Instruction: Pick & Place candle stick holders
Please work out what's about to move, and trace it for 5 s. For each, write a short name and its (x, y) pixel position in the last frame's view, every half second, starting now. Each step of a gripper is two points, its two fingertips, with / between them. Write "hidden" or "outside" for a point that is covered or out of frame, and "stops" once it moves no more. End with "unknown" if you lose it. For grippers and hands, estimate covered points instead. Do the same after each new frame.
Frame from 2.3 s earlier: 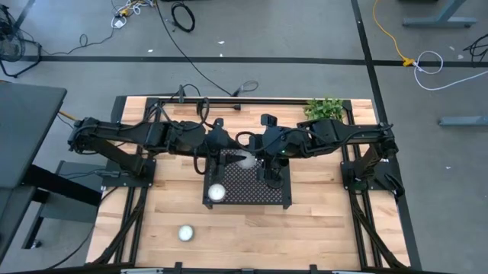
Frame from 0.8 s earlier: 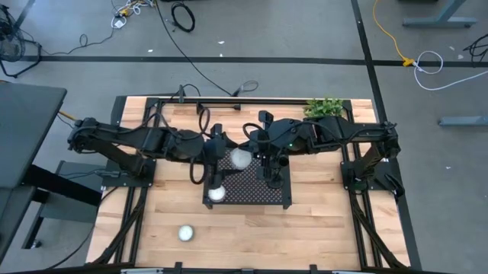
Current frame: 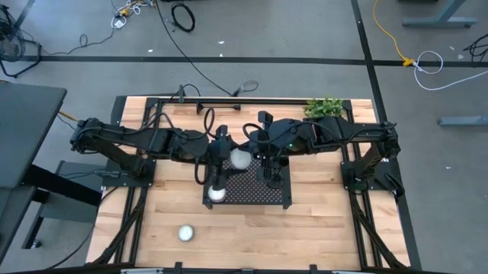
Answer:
white candle in glass holder: (241, 158) (241, 158) (237, 157) (225, 152) (211, 147) (207, 153) (207, 160) (208, 161) (209, 161) (212, 158) (214, 156)
robot's left gripper: (247, 151)/(247, 169) (247, 151)/(247, 169) (245, 151)/(245, 169) (228, 143)/(229, 161) (215, 139)/(218, 156) (210, 146)/(213, 161) (214, 155)/(215, 169) (215, 150)/(217, 163) (217, 155)/(217, 168) (220, 151)/(221, 164) (222, 151)/(222, 163)
robot's right gripper: (238, 149)/(238, 149) (239, 149)/(239, 149) (244, 150)/(244, 143) (257, 146)/(258, 139) (281, 146)/(282, 141) (300, 153)/(301, 151) (316, 153)/(317, 151) (323, 152)/(323, 151) (323, 162)/(323, 161) (322, 170)/(323, 169) (321, 171)/(322, 169)

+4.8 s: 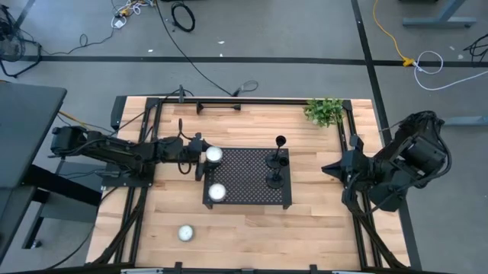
robot's left gripper: (221, 150)/(222, 163) (222, 151)/(222, 164) (223, 149)/(223, 162) (224, 148)/(224, 161) (224, 147)/(226, 160) (224, 147)/(226, 159) (223, 144)/(227, 157) (225, 146)/(227, 161) (221, 147)/(218, 164) (205, 197)/(195, 215) (186, 213)/(179, 231)

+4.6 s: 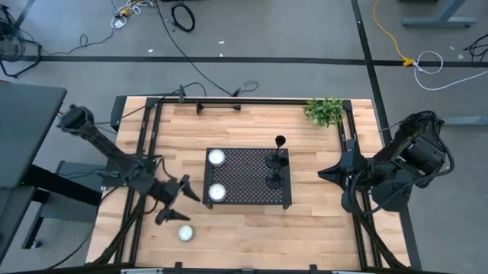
robot's left gripper: (201, 203)/(191, 221) (183, 217)/(176, 234) (177, 226)/(173, 241) (177, 230)/(175, 247) (179, 227)/(177, 244) (186, 220)/(183, 238) (190, 220)/(187, 238) (193, 219)/(191, 237) (198, 216)/(197, 234) (202, 221)/(201, 236) (202, 219)/(201, 235)

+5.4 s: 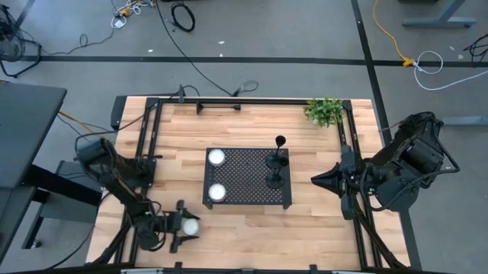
white candle in glass holder: (191, 227) (191, 205) (192, 184) (198, 178) (205, 175) (213, 173) stops
robot's left gripper: (201, 221)/(200, 237) (197, 205)/(196, 222) (200, 175)/(202, 191) (208, 163)/(211, 178) (212, 161)/(215, 175) (220, 167)/(223, 181) stops

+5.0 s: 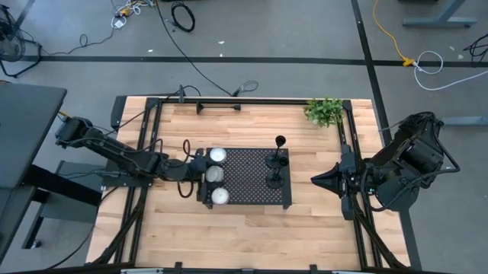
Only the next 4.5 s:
white candle in glass holder: (214, 174) (216, 171) (216, 170) (226, 174) (235, 177) stops
robot's left gripper: (224, 167)/(225, 182) (225, 164)/(227, 179) (225, 163)/(227, 178) (225, 163)/(227, 180) (226, 163)/(228, 180) (231, 167)/(233, 184) (237, 167)/(240, 185) (233, 163)/(237, 182) (227, 160)/(232, 178) (226, 159)/(230, 177)

